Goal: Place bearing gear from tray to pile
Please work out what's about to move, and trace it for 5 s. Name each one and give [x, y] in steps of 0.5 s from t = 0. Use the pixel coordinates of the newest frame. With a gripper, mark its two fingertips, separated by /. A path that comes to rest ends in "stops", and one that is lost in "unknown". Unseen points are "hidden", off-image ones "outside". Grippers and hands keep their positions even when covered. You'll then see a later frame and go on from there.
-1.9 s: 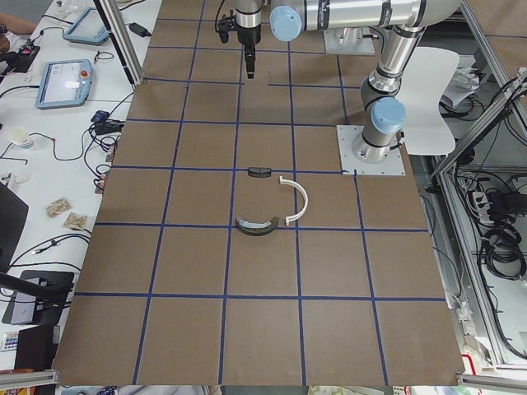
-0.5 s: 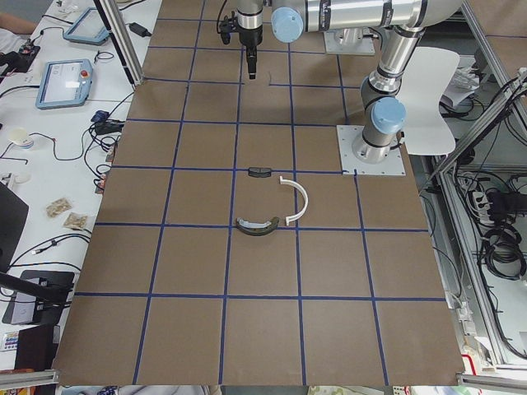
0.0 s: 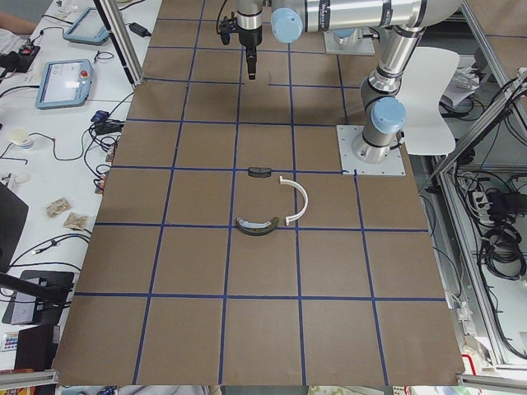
robot's left gripper: [252, 79]/[252, 63] [251, 80]/[251, 64] [249, 87]/[248, 71] [246, 95]/[244, 78] [240, 89]/[240, 73] [244, 82]/[243, 67] [250, 77]/[248, 64] [253, 83]/[252, 70] [249, 87]/[250, 76] [251, 90]/[252, 80] [253, 86]/[253, 84]
robot's right gripper: outside outside [249, 50]/[250, 47] [252, 72]/[253, 69] [248, 69]/[250, 59] [246, 38]/[249, 27] [248, 4]/outside outside outside outside outside

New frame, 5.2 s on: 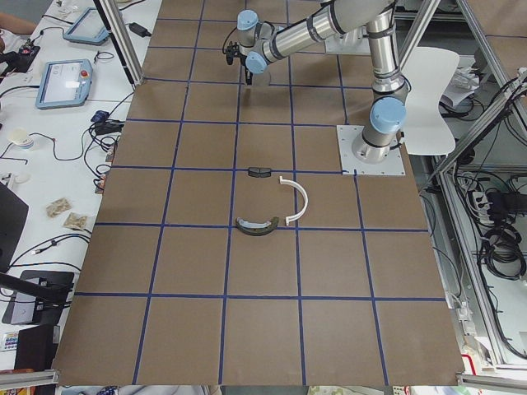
small black bearing gear: [250, 83] [238, 99] [231, 122] [235, 158] [239, 190] [242, 192] [244, 194] stops
robot's left gripper: [250, 85]/[250, 83] [236, 94]/[236, 91] [228, 129]/[229, 126] [236, 174]/[236, 170] [242, 192]/[243, 188] [249, 198]/[249, 194] [246, 196]/[247, 180] [231, 163]/[235, 146] [222, 138]/[228, 119] [224, 122]/[229, 104] [227, 120]/[232, 101]
robot's right gripper: outside outside outside outside outside outside outside outside outside [245, 26]/[245, 23] [242, 63]/[241, 60]

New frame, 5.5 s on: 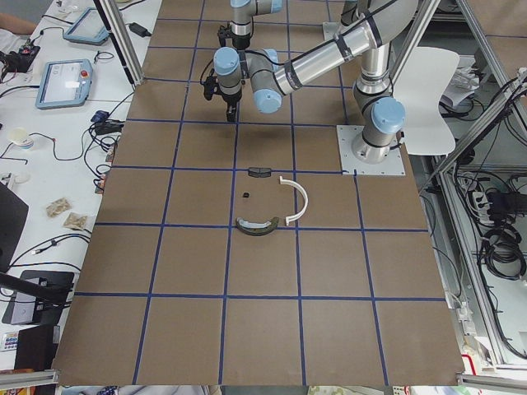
small black bearing gear: hidden hidden hidden [244, 83] [244, 83] [244, 83] [244, 83] [244, 83] [243, 84] [242, 87] [241, 111]
robot's left gripper: [233, 121]/[236, 102] [239, 109]/[241, 90] [247, 94]/[246, 79] [254, 88]/[245, 75] [257, 83]/[244, 73] [256, 85]/[243, 76] [255, 88]/[242, 79] [251, 89]/[242, 82] [246, 87]/[243, 85] [242, 88]/[241, 86] [237, 104]/[236, 102]
robot's right gripper: [243, 73]/[243, 70] [240, 62]/[238, 50] [242, 22]/[242, 11] outside outside outside outside stops

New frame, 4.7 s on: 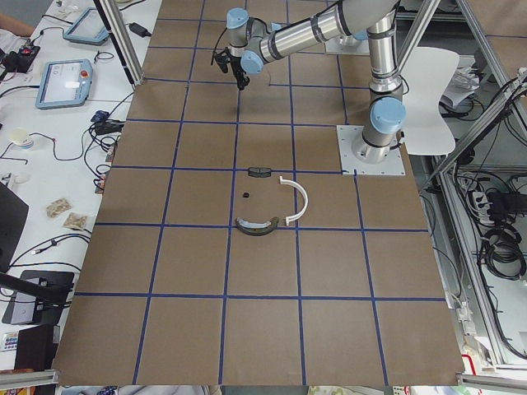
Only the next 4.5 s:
small black bearing gear: [241, 88] [241, 123] [241, 158] [241, 177] [243, 182] [244, 187] stops
robot's left gripper: [242, 90]/[240, 88] [235, 121]/[235, 119] [241, 166]/[241, 163] [241, 181]/[242, 178] [245, 190]/[245, 186] [244, 192]/[245, 183] [231, 176]/[235, 157] [219, 121]/[221, 104] [227, 72]/[228, 56] [234, 63]/[232, 47]

